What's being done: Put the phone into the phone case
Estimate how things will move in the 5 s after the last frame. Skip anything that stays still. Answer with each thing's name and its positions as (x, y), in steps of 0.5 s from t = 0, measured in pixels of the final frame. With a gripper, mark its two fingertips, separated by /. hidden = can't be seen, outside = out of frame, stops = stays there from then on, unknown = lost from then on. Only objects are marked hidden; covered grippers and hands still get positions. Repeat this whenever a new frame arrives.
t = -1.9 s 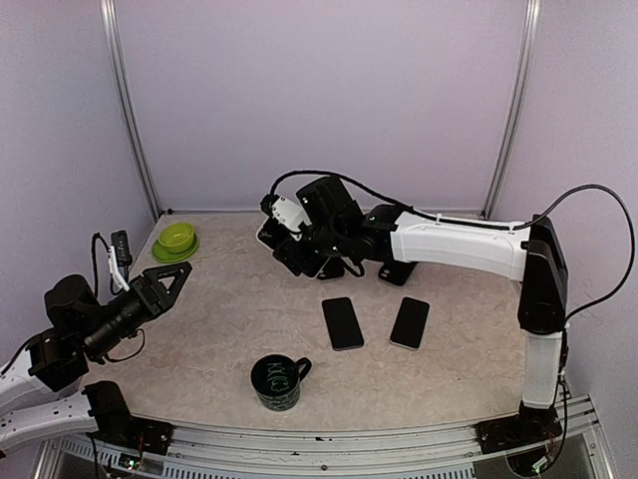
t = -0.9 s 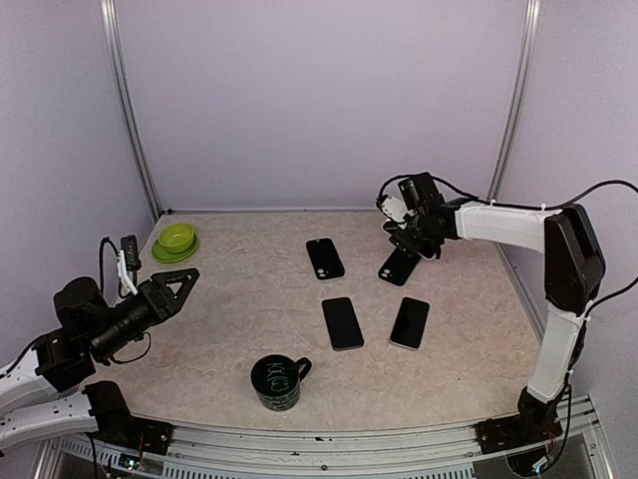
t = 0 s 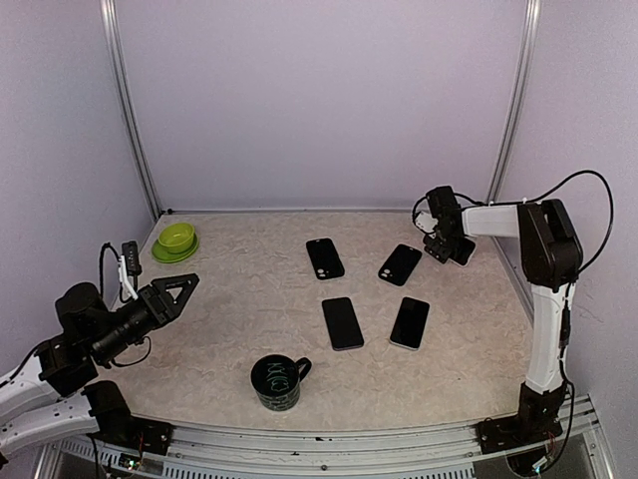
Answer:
phone in white case: (451, 246) (447, 254) (449, 256) (420, 248) (385, 237) (350, 227) (341, 231) (327, 236) (280, 233) (248, 239) (242, 247)
robot's left gripper: (188, 283)/(197, 277) (192, 287)/(200, 281) (190, 286)/(197, 280) (198, 290)/(211, 282) (245, 264)/(274, 259) (309, 258)/(342, 262) (327, 264)/(339, 265) (328, 262)/(332, 262) (271, 252)/(274, 251) (236, 256)/(239, 254) (229, 262)/(232, 261)
robot's right gripper: (438, 252)/(453, 232) (434, 261)/(450, 241) (437, 261)/(454, 243) (422, 244)/(443, 229) (370, 211)/(393, 210) (331, 220)/(353, 223) (324, 226)/(346, 229) (325, 224)/(351, 228) (339, 208)/(370, 211) (355, 232)/(388, 230) (366, 247)/(399, 242)

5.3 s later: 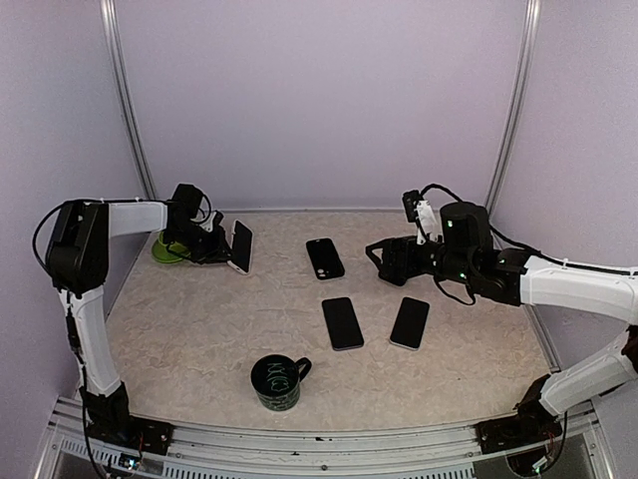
phone in white case: (240, 247) (237, 253) (231, 258) stops
robot's left gripper: (231, 259)/(234, 258) (227, 261)/(236, 256) (217, 263)/(230, 258) (210, 260)/(233, 251) (201, 227)/(238, 217) (176, 240)/(214, 225) (172, 257)/(212, 243) (169, 259)/(209, 244) (166, 260)/(206, 244) (166, 261)/(206, 246) (176, 260)/(218, 247)
robot's right gripper: (368, 249)/(402, 243) (369, 250)/(403, 243) (370, 251)/(404, 244) (376, 259)/(412, 248) (372, 275)/(407, 264) (334, 313)/(368, 299) (326, 330)/(360, 314) (326, 338)/(361, 323) (329, 337)/(358, 325) (330, 336)/(356, 322) (331, 330)/(356, 314)

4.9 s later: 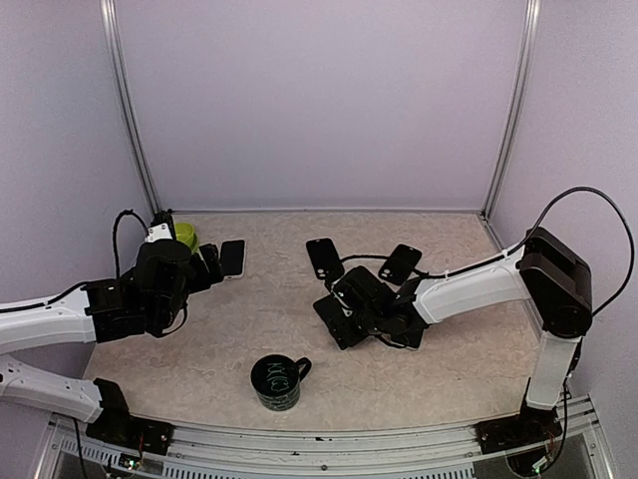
black phone with purple edge: (340, 320) (337, 320) (336, 320) (336, 320) (334, 319) (334, 319) (337, 314) (329, 288) (315, 283) (302, 289) (300, 290)
robot's left gripper: (174, 262)/(215, 248) (184, 259)/(225, 247) (183, 259)/(224, 248) (182, 259)/(223, 246) (181, 259)/(222, 246) (180, 259)/(221, 245) (192, 260)/(231, 249) (223, 267)/(260, 263) (251, 274)/(282, 271) (273, 281)/(295, 280) (288, 282)/(295, 282)
robot's right gripper: (331, 332)/(356, 316) (328, 326)/(355, 308) (324, 331)/(357, 309) (324, 341)/(357, 321) (328, 334)/(353, 320) (328, 332)/(351, 318) (333, 328)/(355, 311) (329, 303)/(351, 282) (317, 308)/(335, 280) (308, 317)/(322, 284) (307, 319)/(321, 285)

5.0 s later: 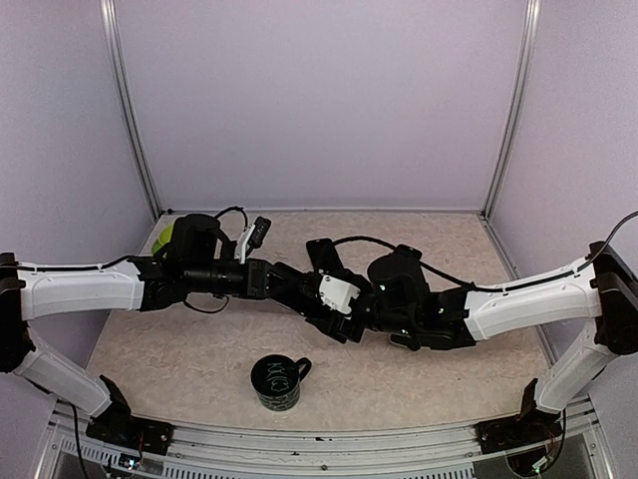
black phone with purple edge: (300, 290) (290, 285) (271, 277) (241, 264) (228, 264) (224, 267) (224, 268) (224, 268) (226, 274) (241, 281) (258, 287)
black phone case: (325, 258) (325, 258) (325, 258) (325, 258) (325, 258) (325, 258) (324, 258) (318, 263) (311, 284) (309, 301) (308, 316)
robot's left gripper: (289, 282)/(294, 282) (293, 279)/(295, 279) (256, 256)/(258, 256) (226, 253)/(228, 253) (214, 258)/(217, 258) (212, 260)/(215, 259) (212, 262)/(215, 261) (212, 262)/(215, 261) (215, 266)/(218, 266) (229, 272)/(232, 272) (251, 282)/(253, 282)
robot's right gripper: (308, 319)/(321, 285) (307, 319)/(324, 278) (311, 288)/(340, 250) (308, 254)/(344, 237) (329, 258)/(355, 252) (332, 265)/(352, 260) (336, 268)/(346, 266) (339, 268)/(339, 268) (335, 281)/(335, 281) (330, 309)/(330, 308) (332, 313)/(337, 294)

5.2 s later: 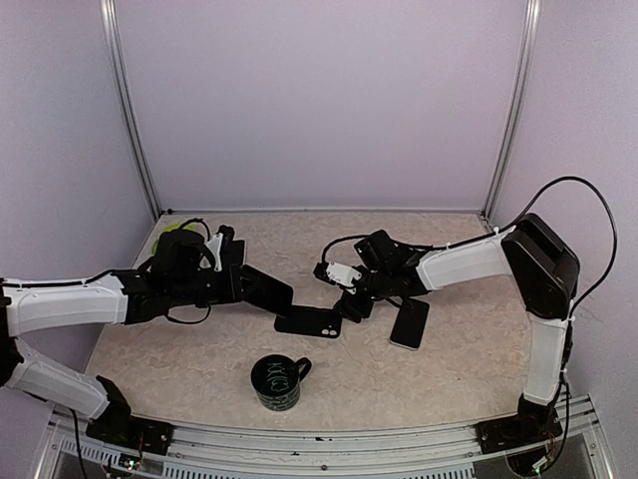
black phone with purple edge: (263, 289) (288, 291) (300, 301) (305, 304) (308, 307) (310, 308) (310, 309) stops
robot's left gripper: (255, 282)/(258, 281) (281, 285)/(284, 284) (294, 292)/(296, 291) (296, 295)/(298, 294) (298, 297)/(301, 296) (300, 299)/(303, 297) (304, 300)/(306, 298) (302, 301)/(304, 300) (300, 304)/(301, 302) stops
robot's right gripper: (333, 312)/(343, 288) (346, 302)/(369, 286) (351, 312)/(378, 297) (346, 320)/(374, 303) (345, 325)/(373, 308) (343, 325)/(371, 309) (341, 325)/(370, 308) (341, 325)/(373, 307) (336, 323)/(368, 307) (341, 327)/(373, 312) (346, 320)/(379, 309)

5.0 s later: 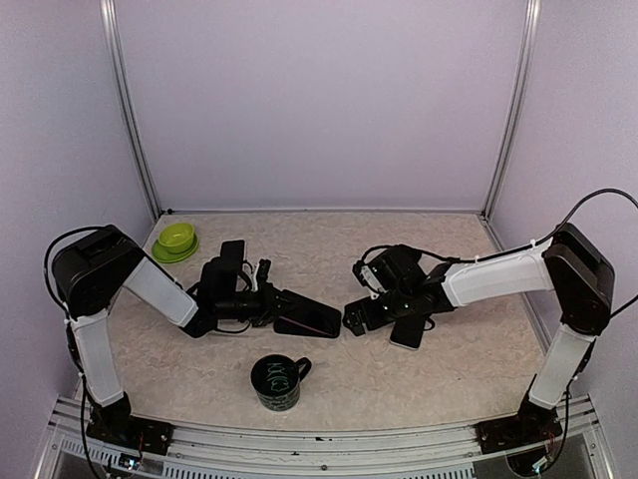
black phone with purple edge: (308, 313) (308, 313) (309, 312) (311, 313) (312, 315) (310, 317) (311, 315) (315, 310) (318, 305) (321, 303) (323, 301)
black phone case: (307, 321) (306, 321) (307, 321) (310, 321) (311, 322) (309, 324) (310, 323) (314, 320) (317, 316) (319, 313) (321, 311)
robot's left gripper: (297, 306)/(298, 304) (295, 306)/(296, 304) (297, 306)/(299, 304) (301, 308)/(302, 306) (302, 309)/(303, 307) (298, 310)/(300, 308) (298, 310)/(300, 308) (302, 303)/(303, 300) (305, 298)/(306, 296) (308, 297)/(308, 295) (310, 294)/(310, 292)
robot's right gripper: (345, 322)/(378, 309) (339, 310)/(370, 305) (337, 311)/(368, 307) (336, 314)/(367, 311) (336, 319)/(366, 316) (334, 319)/(364, 317) (329, 319)/(358, 319) (322, 316)/(346, 319) (320, 309)/(335, 315) (321, 308)/(331, 315) (324, 306)/(329, 311)

